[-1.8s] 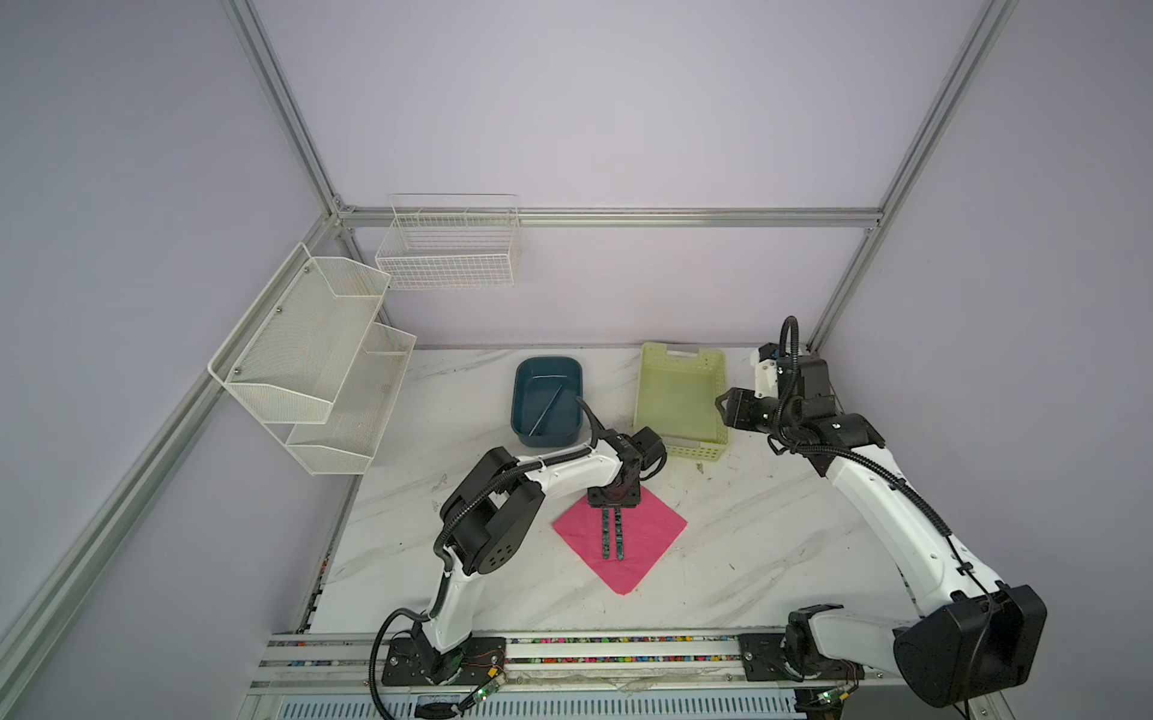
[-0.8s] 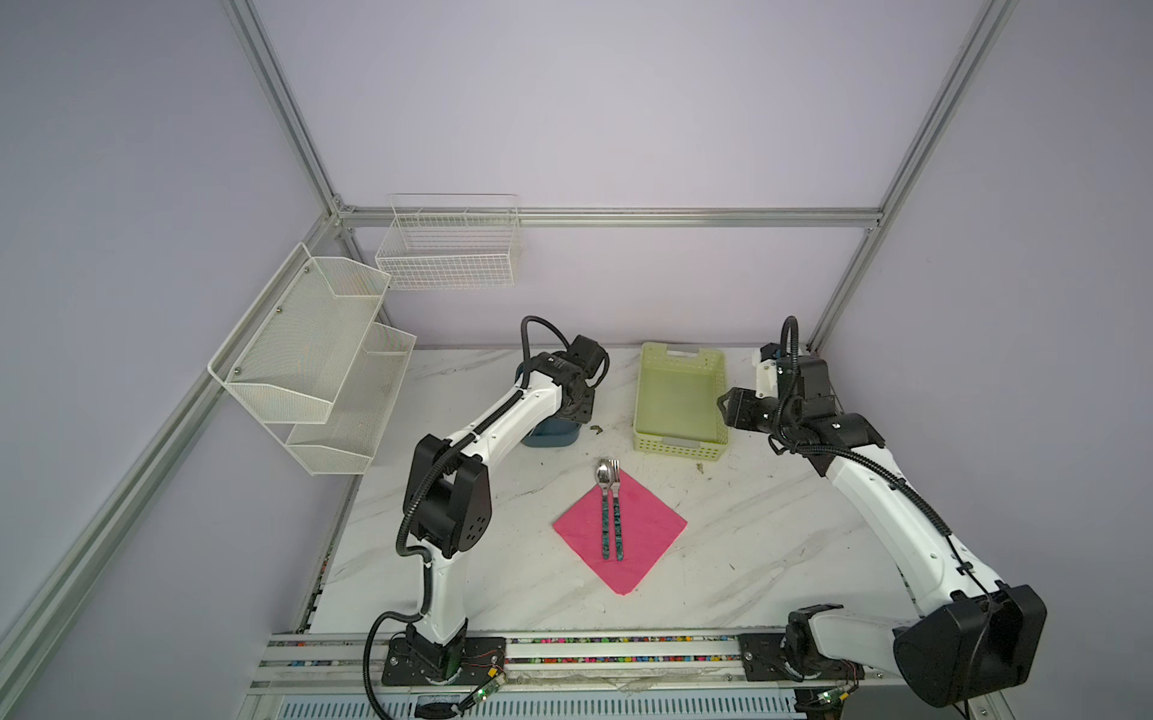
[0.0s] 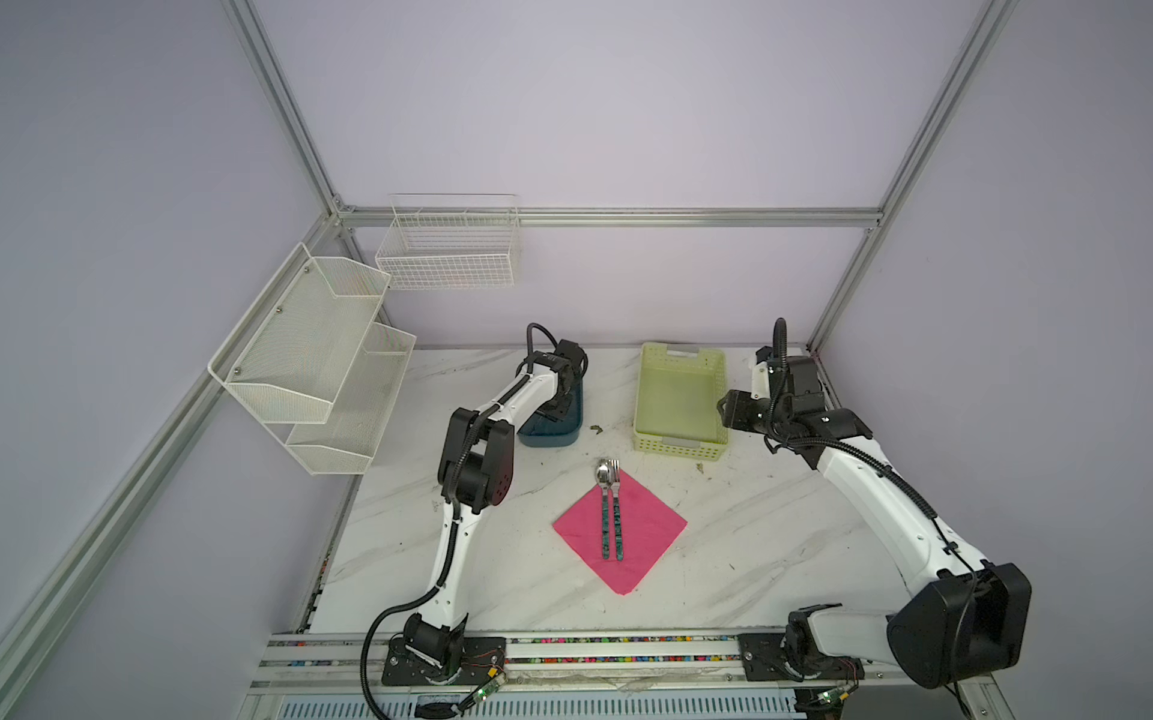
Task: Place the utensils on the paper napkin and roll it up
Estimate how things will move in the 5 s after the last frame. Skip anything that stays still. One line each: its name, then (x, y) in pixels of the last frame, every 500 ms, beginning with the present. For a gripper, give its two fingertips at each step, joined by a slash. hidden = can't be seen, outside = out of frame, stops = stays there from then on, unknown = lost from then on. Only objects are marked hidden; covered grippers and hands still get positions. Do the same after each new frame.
teal-handled knife: hidden hidden hidden hidden (596, 356) (625, 369) (632, 368) (628, 369) (626, 369) (638, 347) (646, 353)
robot's left gripper: (536, 407)/(548, 413) (536, 413)/(542, 415) (539, 410)/(541, 411) (551, 362)/(554, 363) (596, 378)/(597, 379) (646, 394)/(648, 395) (637, 386)/(639, 386) (631, 384)/(634, 384) (630, 388)/(633, 388) (627, 379)/(643, 388) (625, 385)/(635, 411)
robot's right gripper: (718, 405)/(741, 408) (717, 407)/(740, 410) (719, 400)/(742, 404) (724, 390)/(746, 394) (705, 382)/(715, 385) (688, 373)/(693, 376) (636, 413)/(643, 415) (613, 420)/(618, 421) (615, 421)/(618, 421) (625, 406)/(628, 405) (640, 430)/(640, 424)

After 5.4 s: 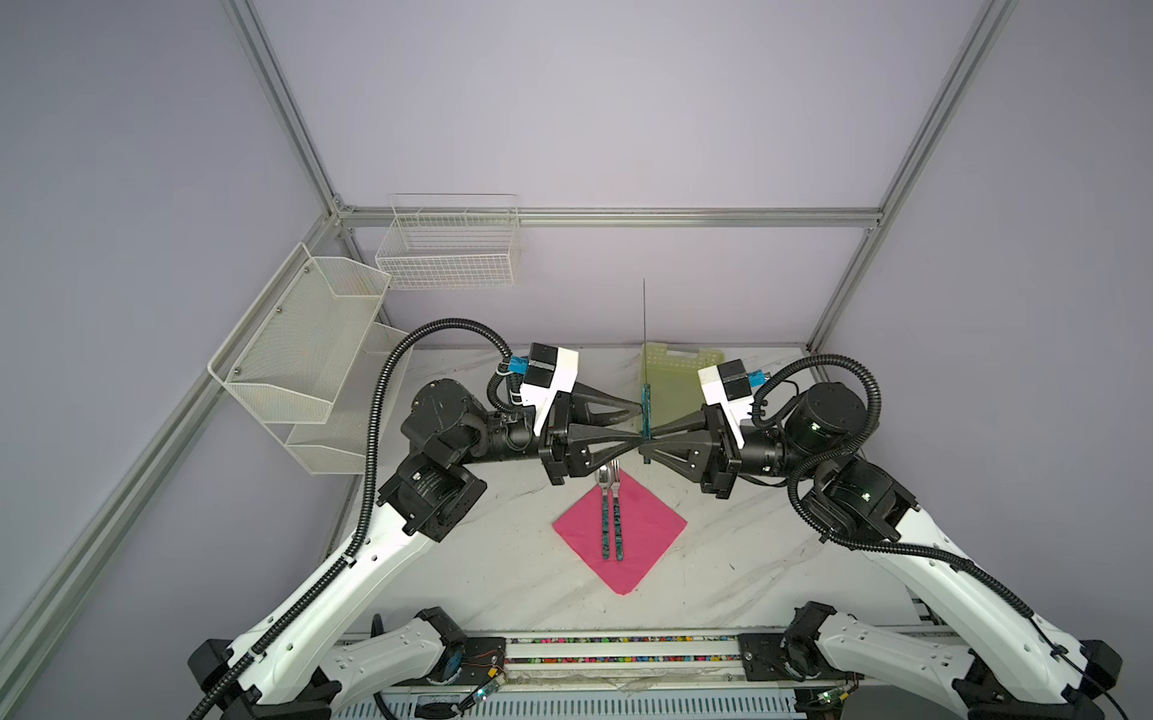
teal-handled knife: (645, 373) (649, 383) (645, 385) (641, 389) (641, 391) (638, 383) (636, 434) (628, 486) (625, 507) stops
robot's left gripper: (641, 411)/(642, 437) (647, 413)/(647, 434) (651, 418)/(652, 432) (652, 420)/(652, 429) (652, 422)/(652, 427) (643, 411)/(644, 414) (643, 432)/(646, 433) (633, 492)/(637, 492) (632, 507)/(636, 507) stops
robot's right gripper: (640, 449)/(639, 441) (641, 459)/(640, 451) (640, 460)/(639, 452) (640, 461)/(639, 453) (642, 461)/(641, 450) (656, 438)/(661, 416) (682, 384)/(694, 375) (705, 383)/(717, 379) stops

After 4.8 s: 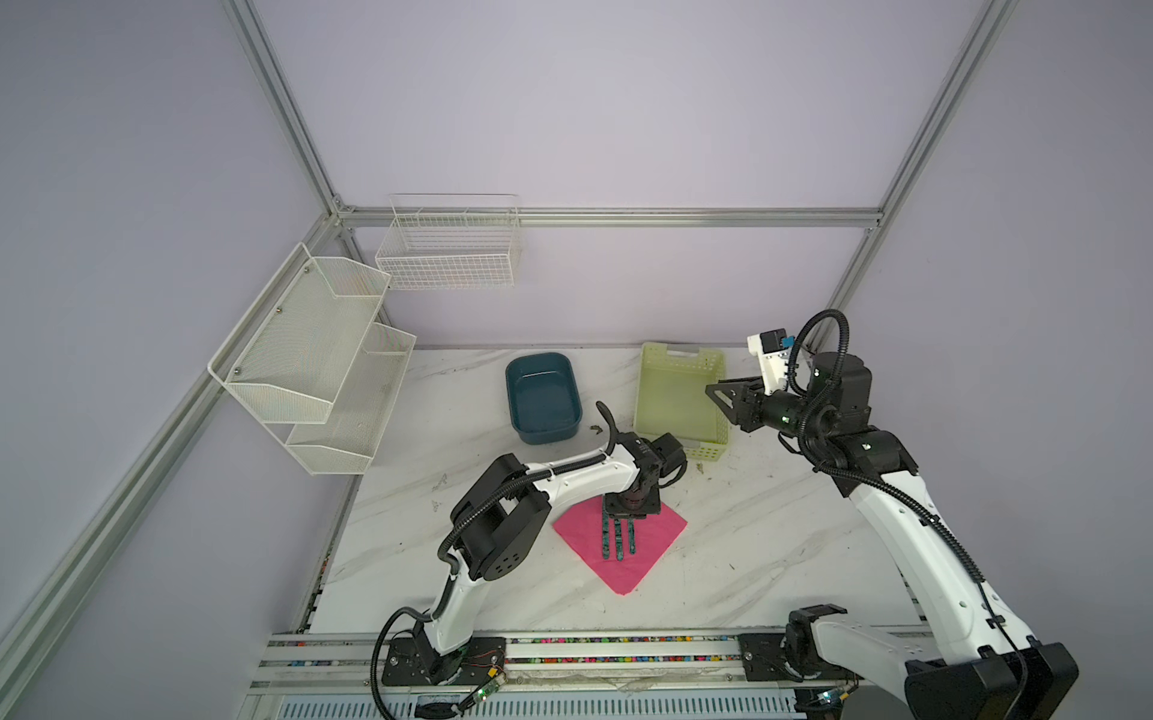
robot's left gripper: (630, 514)/(633, 514) (630, 516)/(633, 516) (629, 517)/(633, 517) (629, 518)/(632, 518) (628, 518)/(633, 518) (626, 518)/(632, 518) (626, 518)/(630, 518) (627, 515)/(635, 515) (631, 483)/(639, 482) (585, 464)/(598, 463) (533, 465)/(554, 460)
robot's right gripper: (707, 389)/(718, 385) (708, 390)/(719, 386) (709, 392)/(720, 388) (709, 392)/(721, 388) (709, 393)/(720, 388) (709, 393)/(720, 388) (709, 393)/(720, 388) (709, 393)/(720, 388) (708, 399)/(718, 395) (645, 447)/(653, 440) (599, 523)/(604, 509)

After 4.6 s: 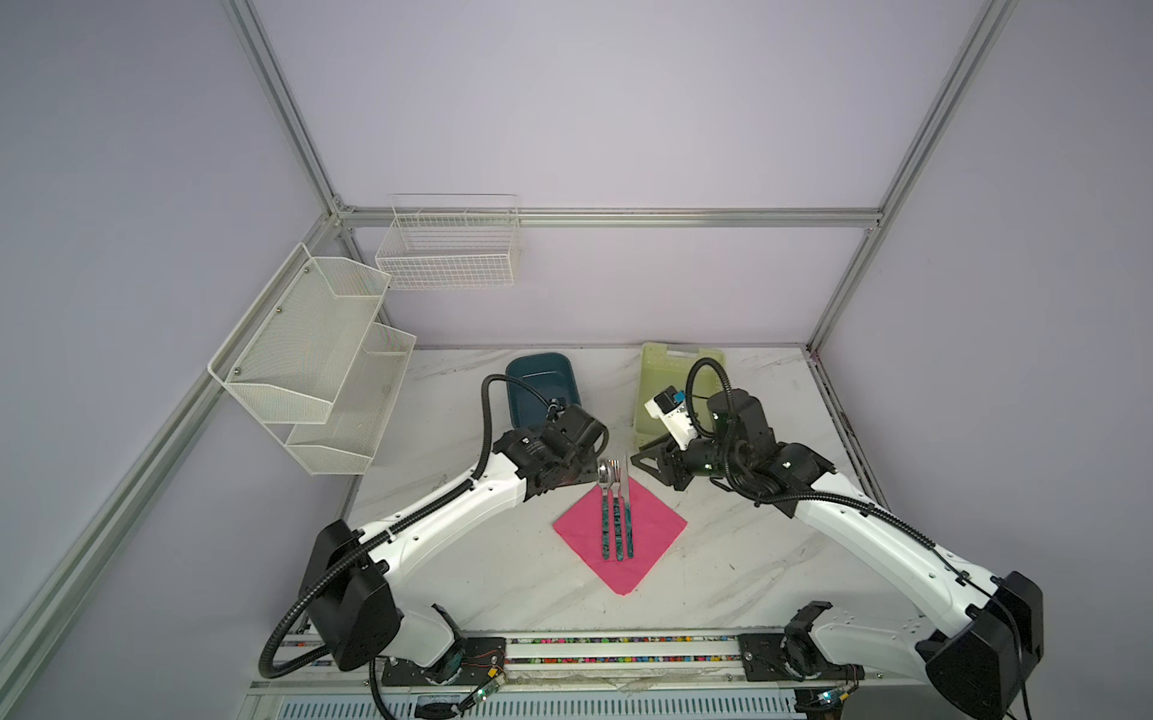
robot's left gripper: (569, 466)/(586, 464) (527, 466)/(548, 460) (522, 469)/(544, 464) (521, 468)/(544, 462) (521, 469)/(545, 462) (522, 469)/(545, 463) (523, 470)/(546, 464) (522, 470)/(545, 463) (526, 472)/(549, 466) (541, 481)/(560, 477) (555, 514)/(566, 511)
robot's right gripper: (632, 461)/(640, 452) (598, 546)/(602, 531) (617, 599)/(615, 576) (626, 600)/(624, 581) (623, 597)/(622, 585) (615, 599)/(613, 582) (617, 603)/(615, 586) (617, 600)/(615, 589) (616, 589)/(616, 587) (616, 580)/(615, 578) (615, 560)/(615, 559)

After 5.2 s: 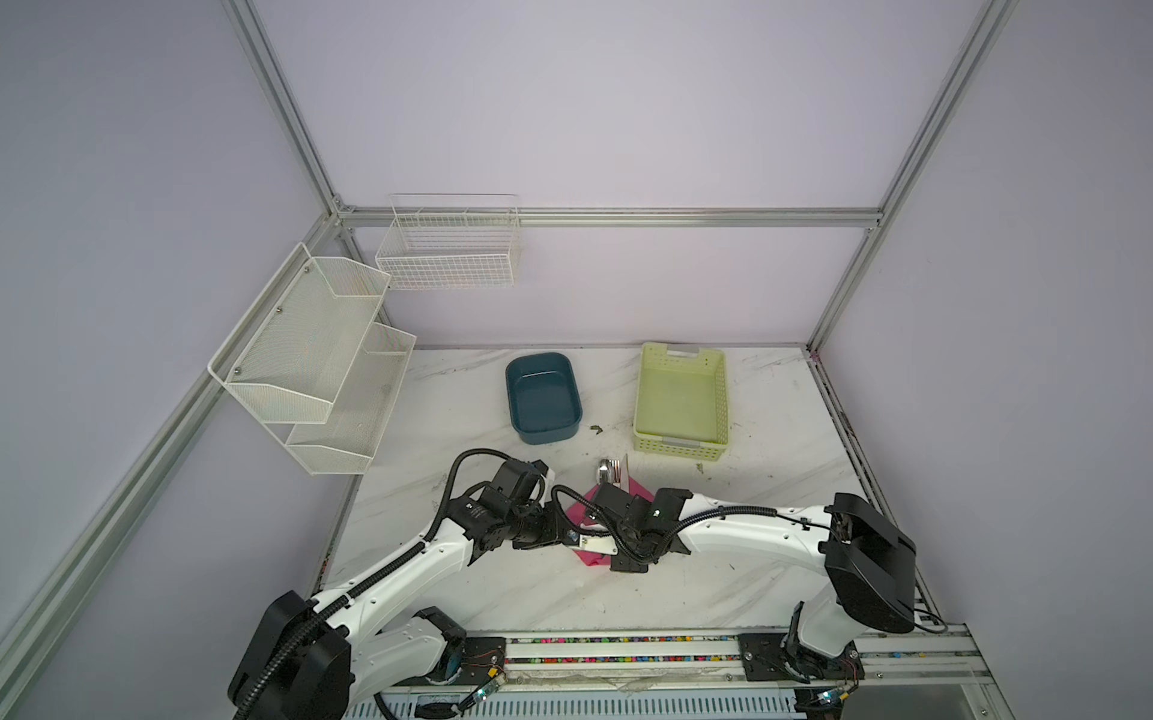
robot's left gripper: (568, 532)/(574, 530) (583, 552)/(584, 552) (578, 555)/(579, 554) (569, 557)/(570, 556) (549, 544)/(550, 543) (532, 543)/(533, 542) (532, 544)/(533, 543) (533, 544)/(534, 543) (543, 547)/(545, 546) (566, 552)/(567, 551) (584, 546)/(585, 545)
robot's right gripper: (613, 549)/(613, 547) (619, 548)/(619, 547) (613, 546)/(613, 545) (608, 535)/(608, 534) (609, 558)/(609, 545) (619, 596)/(617, 575) (622, 600)/(620, 582) (620, 593)/(620, 591) (616, 573)/(616, 571) (613, 549)/(613, 548) (617, 538)/(617, 536)

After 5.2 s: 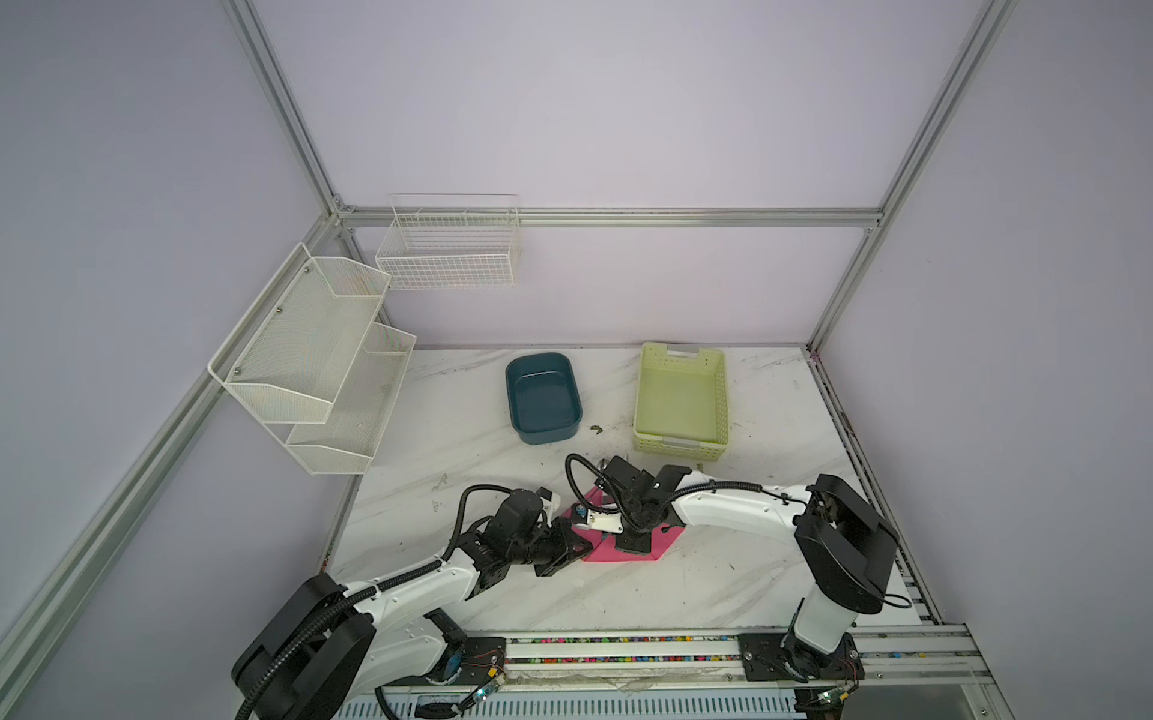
robot's left gripper: (592, 548)/(592, 548) (594, 555)/(595, 555) (598, 554)/(598, 554) (598, 557)/(598, 557) (596, 558)/(596, 557) (596, 558)/(596, 558) (596, 559)/(596, 559) (596, 558)/(596, 558) (596, 546)/(596, 546) (617, 544)/(617, 544) (619, 546)/(619, 546)
robot's right gripper: (618, 537)/(618, 536) (617, 536)/(617, 535) (616, 536)/(616, 534) (617, 538)/(617, 530) (610, 504)/(617, 495) (635, 539)/(642, 539) (632, 553)/(637, 554) stops

